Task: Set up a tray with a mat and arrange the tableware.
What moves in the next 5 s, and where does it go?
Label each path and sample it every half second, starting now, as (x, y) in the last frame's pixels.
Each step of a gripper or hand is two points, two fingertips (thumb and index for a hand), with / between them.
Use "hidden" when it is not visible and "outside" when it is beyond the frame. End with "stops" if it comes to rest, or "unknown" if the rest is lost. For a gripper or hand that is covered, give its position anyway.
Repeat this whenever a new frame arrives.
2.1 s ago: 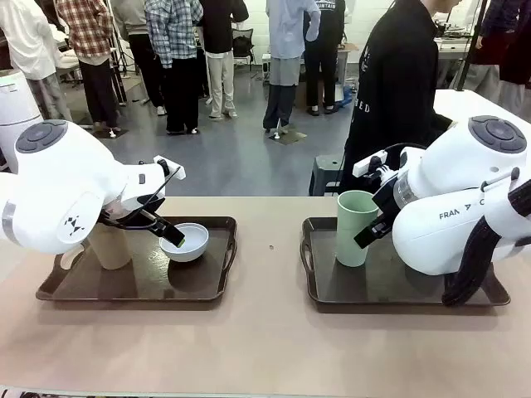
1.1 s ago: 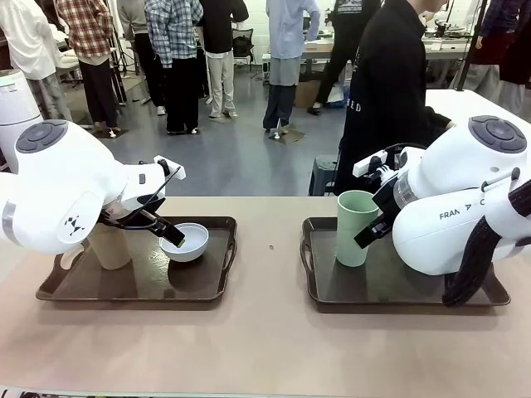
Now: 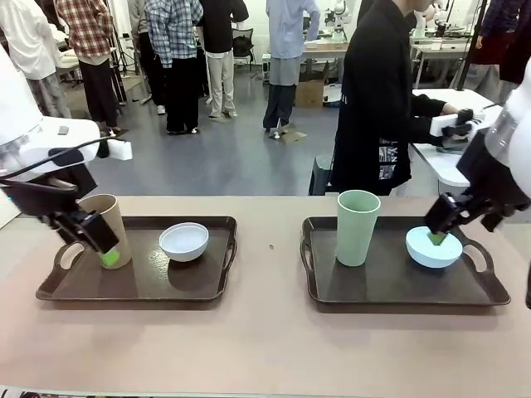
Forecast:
beige cloth mat: (465, 121) (464, 116) (470, 106) (458, 108) (437, 123) (398, 134) (379, 147) (380, 163) (380, 171) stops
hand on the left: outside outside (476, 92)/(480, 98) (457, 98)/(462, 105) (426, 116)/(430, 125) (385, 125)/(380, 134) (361, 136)/(352, 145) (358, 150)/(348, 159) (355, 159)/(344, 167) stops
hand on the right: (458, 111)/(465, 116) (449, 101)/(456, 105) (453, 90)/(460, 93) (448, 97)/(455, 99) (440, 111)/(447, 113) (406, 121)/(412, 124) (393, 136)/(402, 141) (395, 153)/(408, 159) (398, 164)/(411, 168) (401, 167)/(413, 170) (403, 165)/(416, 168)
robot's left gripper: (106, 262)/(71, 243) (122, 233)/(94, 224) (61, 208)/(50, 218) outside outside outside stops
robot's right gripper: (490, 229)/(439, 241) (464, 232)/(421, 232) (529, 240)/(493, 218) outside outside outside stops

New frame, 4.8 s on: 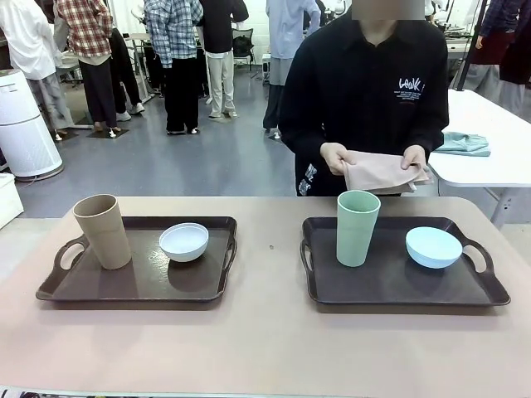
beige cloth mat: (384, 172) (381, 168) (373, 169) (370, 166) (367, 160) (368, 153) (371, 142) (373, 146) (366, 151) (359, 159) (355, 164)
hand on the left: (356, 161)/(346, 168) (352, 155)/(343, 163) (342, 157)/(334, 166) (340, 154)/(332, 162) (340, 147)/(331, 156) (339, 143)/(332, 152) (343, 147)/(337, 154) (346, 139)/(346, 148) (357, 122)/(353, 132) (360, 115)/(355, 125) (364, 121)/(359, 130)
hand on the right: (404, 167)/(417, 169) (401, 163)/(414, 166) (395, 163)/(407, 166) (393, 156)/(404, 160) (389, 148)/(401, 153) (393, 138)/(403, 142) (387, 118)/(396, 123) (379, 113)/(384, 124) (369, 121)/(368, 129) (364, 117)/(363, 129) (367, 121)/(368, 132)
robot's left gripper: outside outside outside (28, 112)/(47, 137) (174, 146)/(174, 127) (138, 120)/(141, 111) (197, 139)/(193, 126) (314, 222)/(309, 192) (315, 216)/(311, 187) (320, 225)/(320, 204) (319, 226)/(319, 206)
robot's right gripper: outside outside outside outside outside/(515, 157) outside (515, 169)/(470, 161) (505, 181)/(461, 174) (506, 181)/(462, 174) (490, 196)/(448, 190) (491, 196)/(448, 190)

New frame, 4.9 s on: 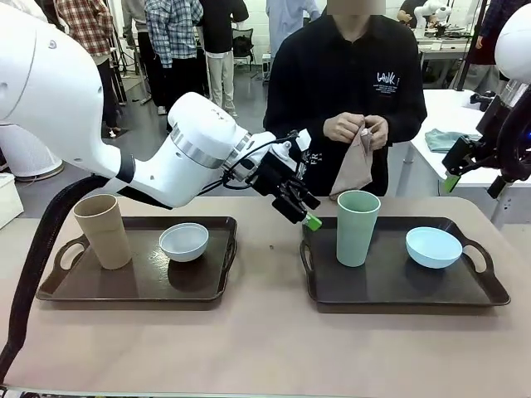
green cup: (356, 228) (356, 228) (361, 230) (364, 232) (366, 232) (370, 235) (373, 231) (373, 231) (368, 218) (364, 203) (358, 184)
light blue bowl: (434, 247) (434, 247) (434, 247) (434, 247) (434, 247) (434, 247) (434, 247) (437, 245) (437, 237) (438, 227) (448, 210)
beige cloth mat: (354, 163) (358, 166) (364, 168) (370, 168) (375, 168) (358, 159) (351, 137) (355, 145) (362, 146) (369, 151) (380, 177)
hand on the left: (363, 120)/(358, 129) (364, 126)/(360, 133) (361, 131)/(357, 139) (352, 132)/(348, 139) (339, 129)/(336, 137) (339, 92)/(334, 97) (358, 77)/(353, 84) (366, 89)/(362, 95) (353, 100)/(350, 107) (339, 115)/(338, 123) (326, 149)/(326, 159)
hand on the right: (366, 119)/(368, 130) (369, 129)/(372, 137) (376, 131)/(381, 138) (390, 135)/(398, 138) (408, 138)/(421, 138) (400, 163)/(407, 167) (377, 125)/(381, 135) (375, 96)/(370, 104) (393, 105)/(388, 112) (413, 118)/(409, 125) (445, 146)/(440, 157)
robot's left gripper: (319, 227)/(320, 207) (329, 226)/(323, 207) (349, 240)/(346, 221) (356, 238)/(354, 218) (358, 239)/(356, 219) (372, 248)/(371, 227) (379, 243)/(378, 236) (379, 242)/(378, 235) (377, 245)/(375, 227) (369, 212)/(365, 195) (356, 168)/(350, 149)
robot's right gripper: (491, 196)/(448, 190) (487, 210)/(447, 206) (491, 224)/(450, 222) (483, 229)/(444, 226) (477, 242)/(439, 238) (473, 247)/(437, 243) (454, 250)/(448, 250) (458, 247)/(447, 246) (458, 243)/(457, 243) (459, 224)/(457, 224) (486, 178)/(484, 178)

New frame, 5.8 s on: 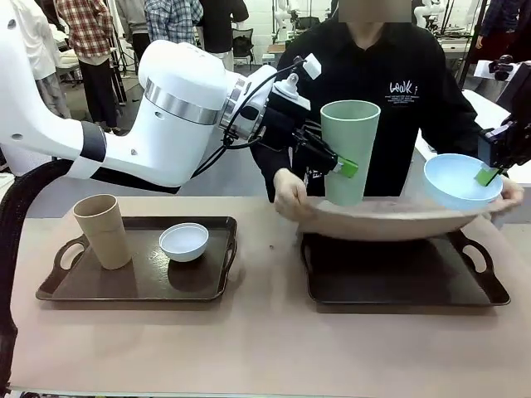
green cup: (348, 153) (348, 153) (348, 153) (348, 153) (348, 153) (348, 153) (348, 153) (343, 166) (339, 205) (345, 209) (358, 211)
light blue bowl: (463, 182) (463, 182) (463, 182) (463, 182) (463, 182) (463, 182) (463, 182) (457, 194) (440, 225) (437, 227) (426, 240)
beige cloth mat: (397, 219) (399, 252) (401, 263) (403, 269) (405, 274) stops
hand on the left: (304, 202)/(305, 216) (314, 259)/(315, 274) (313, 253)/(311, 265) (309, 231)/(304, 240) (304, 209)/(296, 215) (320, 174)/(314, 181) outside outside (354, 163)/(353, 170) (393, 162)/(389, 169) (421, 147)/(417, 153)
hand on the right: (496, 192)/(490, 207) (511, 248)/(517, 265) (494, 245)/(503, 257) (469, 227)/(477, 234) (444, 210)/(452, 211) (416, 171)/(416, 179) (380, 164)/(384, 168) (379, 168)/(384, 170) (386, 164)/(391, 168) (398, 144)/(404, 149) (421, 127)/(427, 133)
robot's left gripper: (356, 171)/(349, 151) (356, 171)/(349, 151) (356, 171)/(349, 151) (356, 171)/(349, 151) (356, 171)/(349, 151) (356, 171)/(349, 151) (356, 171)/(349, 151) (346, 183)/(341, 164) (347, 225)/(343, 204) (350, 228)/(346, 207) (363, 230)/(360, 208)
robot's right gripper: (484, 182)/(483, 182) (484, 182)/(483, 182) (484, 182)/(483, 182) (484, 182)/(483, 182) (484, 182)/(483, 182) (484, 182)/(483, 182) (484, 182)/(483, 182) (479, 196)/(477, 196) (458, 228)/(457, 228) (458, 227)/(456, 227) (445, 241)/(444, 241)

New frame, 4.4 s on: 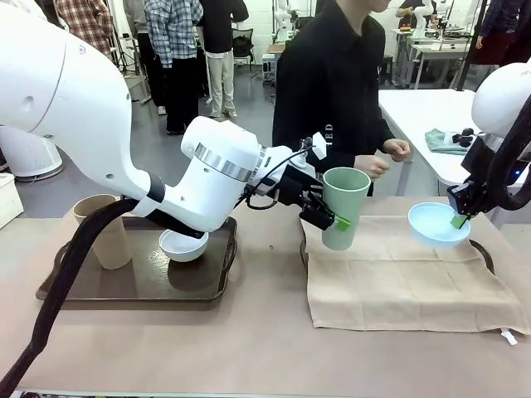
green cup: (343, 208) (356, 211) (357, 215) (355, 220) stops
light blue bowl: (439, 224) (429, 238) (426, 242) stops
teal cloth mat: (457, 143) (457, 143) hidden hidden hidden hidden hidden (456, 140) (447, 133) (443, 127) (440, 120)
hand on the left: (387, 165)/(383, 172) (416, 150)/(411, 156) (433, 142)/(431, 149) (447, 136)/(449, 143) (459, 136)/(463, 144) (471, 141)/(474, 149) (473, 140)/(475, 148) (467, 134)/(468, 142) (462, 126)/(462, 134) (452, 118)/(452, 127) (443, 111)/(442, 120)
hand on the right: (393, 148)/(399, 152) (417, 130)/(423, 136) (425, 125)/(432, 128) (430, 122)/(438, 121) (437, 123)/(446, 121) (447, 126)/(455, 125) (451, 129)/(459, 129) (446, 125)/(454, 125) (440, 115)/(449, 115) (438, 110)/(445, 111) (435, 104)/(442, 106)
robot's left gripper: (348, 226)/(343, 205) (361, 230)/(357, 208) (363, 238)/(361, 216) (359, 241)/(355, 217) (351, 239)/(340, 226) (321, 241)/(312, 226) (256, 226)/(232, 209) (228, 209)/(193, 194) (234, 214)/(202, 199) (207, 207)/(172, 200) (55, 187)/(27, 208)
robot's right gripper: (459, 226)/(457, 226) (447, 238)/(446, 238) (443, 245)/(441, 245) (459, 241)/(429, 243) (460, 229)/(435, 230) (482, 220)/(447, 222) (507, 212)/(468, 217) (509, 214)/(470, 220) (510, 212)/(471, 217) (514, 210)/(474, 215) (529, 213)/(487, 214)

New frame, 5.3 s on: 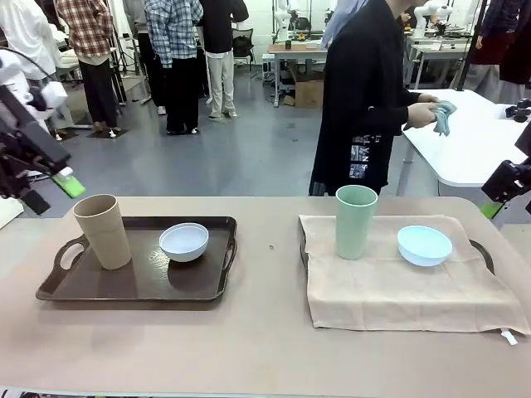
teal cloth mat: (438, 116) (423, 127) (408, 137) (387, 144) (362, 142) (317, 141) (267, 141) (217, 141) (194, 150) (182, 159) (187, 160)
hand on the left: (437, 106)/(436, 116) (418, 114)/(414, 124) (400, 123)/(392, 133) (373, 125)/(362, 135) (352, 121)/(340, 128) (309, 119)/(300, 125) (262, 118)/(254, 124) (214, 117)/(209, 122) (187, 126)/(180, 130) (169, 135)/(159, 138) (168, 138)/(158, 142)
hand on the right: (433, 101)/(440, 104) (422, 111)/(429, 113) (410, 120)/(419, 123) (398, 126)/(409, 130) (378, 127)/(388, 134) (333, 128)/(340, 136) (281, 128)/(285, 138) (229, 129)/(230, 140) (209, 136)/(213, 146) (200, 142)/(209, 151) (203, 140)/(213, 148)
robot's left gripper: (77, 196)/(46, 212) (29, 144)/(30, 182) (21, 131)/(28, 174) outside stops
robot's right gripper: (527, 213)/(485, 213) (528, 191)/(515, 162) outside/(529, 151) outside outside stops

